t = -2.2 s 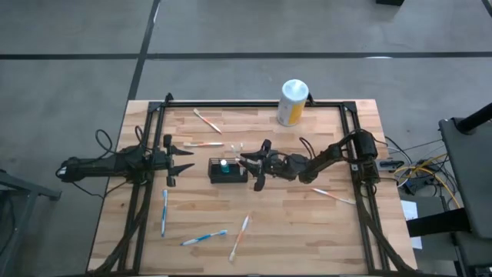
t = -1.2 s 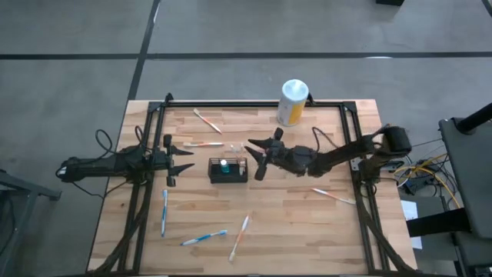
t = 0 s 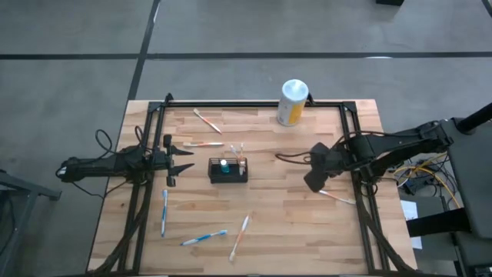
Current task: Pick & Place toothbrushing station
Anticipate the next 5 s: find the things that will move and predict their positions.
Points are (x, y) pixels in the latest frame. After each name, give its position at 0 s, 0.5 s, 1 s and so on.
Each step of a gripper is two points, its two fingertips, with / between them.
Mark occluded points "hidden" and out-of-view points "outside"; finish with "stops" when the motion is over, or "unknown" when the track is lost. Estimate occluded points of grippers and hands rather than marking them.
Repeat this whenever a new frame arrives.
orange and white toothbrush: (334, 196) (334, 196) (334, 196) (334, 197) (332, 199) (319, 204) (293, 191) (271, 179) (260, 180) stops
robot's right gripper: (313, 176)/(317, 172) (323, 186)/(327, 183) (318, 194)/(323, 191) (319, 196)/(323, 192) (320, 194)/(323, 191) (306, 195)/(306, 194) (290, 176)/(290, 176) (273, 162)/(273, 162) (259, 167)/(260, 167) (262, 170)/(263, 170) (263, 172)/(264, 172)

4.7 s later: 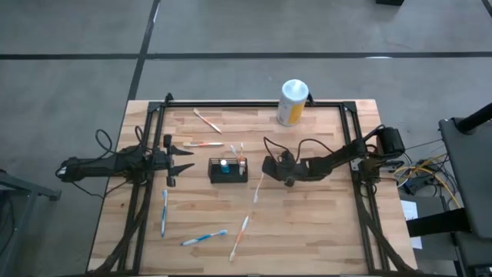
robot's right gripper: (263, 171)/(264, 171) (263, 171)/(265, 172) (262, 170)/(265, 171) (263, 168)/(265, 163) (263, 183)/(262, 178) (261, 192)/(258, 188) (255, 199)/(252, 195) (257, 201)/(254, 197) (257, 200)/(255, 197) (255, 199)/(254, 198) (253, 195)/(250, 191)

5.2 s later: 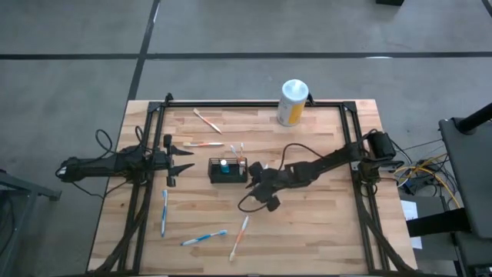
robot's right gripper: (249, 195)/(246, 188) (245, 194)/(244, 185) (251, 194)/(250, 183) (255, 199)/(252, 189) (254, 202)/(251, 191) stops

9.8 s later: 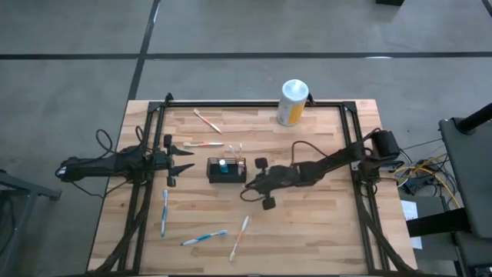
orange and white toothbrush: (255, 185) (257, 169) (251, 160) (244, 152) (241, 154) (239, 156) (239, 157) stops
robot's right gripper: (245, 186)/(245, 186) (250, 164)/(250, 164) (246, 150)/(246, 150) (240, 139)/(240, 139) (234, 141)/(234, 141) (235, 144)/(235, 144) (236, 145)/(236, 145) (234, 148)/(234, 148) (234, 150)/(234, 150) stops

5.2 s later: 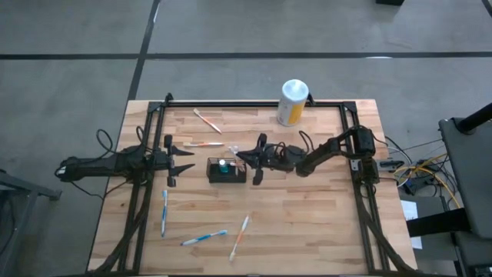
robot's right gripper: (236, 153)/(236, 153) (237, 156)/(237, 155) (237, 157)/(237, 154) (237, 155)/(238, 152) (244, 143)/(245, 140) (256, 139)/(257, 137) (273, 154)/(273, 151) (268, 163)/(268, 159) (270, 183)/(266, 175) (267, 191)/(264, 184) (273, 212)/(267, 205)

